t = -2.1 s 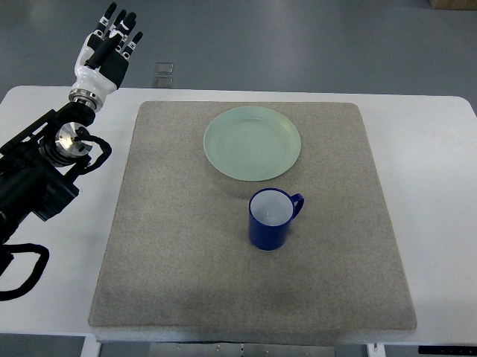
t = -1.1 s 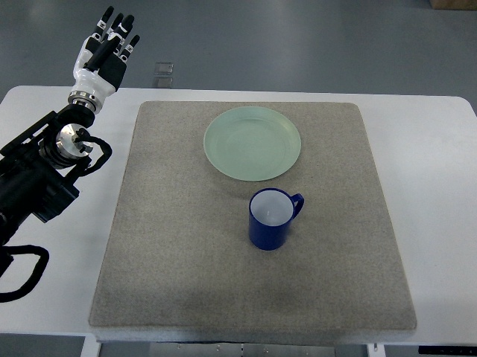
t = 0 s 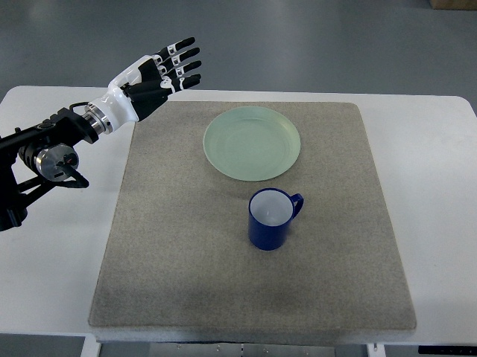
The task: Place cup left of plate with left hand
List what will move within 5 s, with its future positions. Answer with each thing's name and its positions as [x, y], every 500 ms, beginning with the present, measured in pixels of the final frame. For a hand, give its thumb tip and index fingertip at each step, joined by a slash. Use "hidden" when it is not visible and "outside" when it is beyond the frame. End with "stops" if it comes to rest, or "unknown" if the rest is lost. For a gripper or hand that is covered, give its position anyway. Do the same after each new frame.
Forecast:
black and white robot hand: [199, 77]/[193, 40] [200, 177]/[227, 122] [201, 203]/[233, 149] [209, 222]/[243, 169] [226, 234]/[262, 182] [242, 240]/[277, 187] [250, 237]/[281, 183] [255, 239]/[287, 185] [260, 237]/[288, 190] [264, 233]/[289, 195] [266, 219]/[289, 183]

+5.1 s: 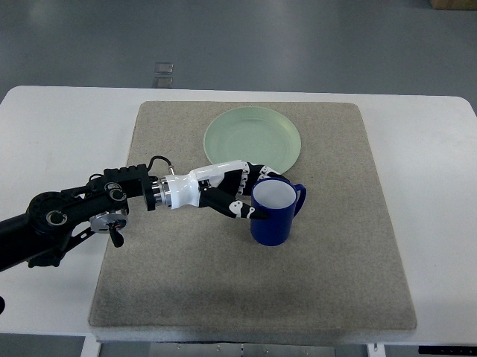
blue mug with white interior: [274, 211] [274, 199] [253, 157] [207, 121] [174, 113] [166, 122] [160, 130] stops
black and white robot hand: [267, 216]/[288, 181] [267, 204]/[288, 167] [248, 162]/[262, 125] [206, 125]/[211, 89] [174, 116]/[175, 81] [165, 125]/[165, 91] [160, 134]/[159, 100] [162, 136]/[156, 96] [161, 136]/[152, 90] [158, 134]/[150, 83] [150, 110]/[138, 64]

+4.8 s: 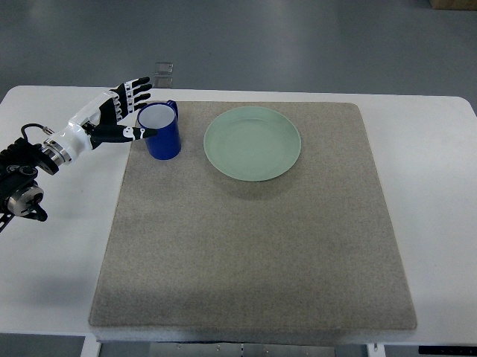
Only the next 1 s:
black and white robot hand: [157, 132]/[148, 79] [141, 80]/[124, 43] [125, 28]/[100, 7]

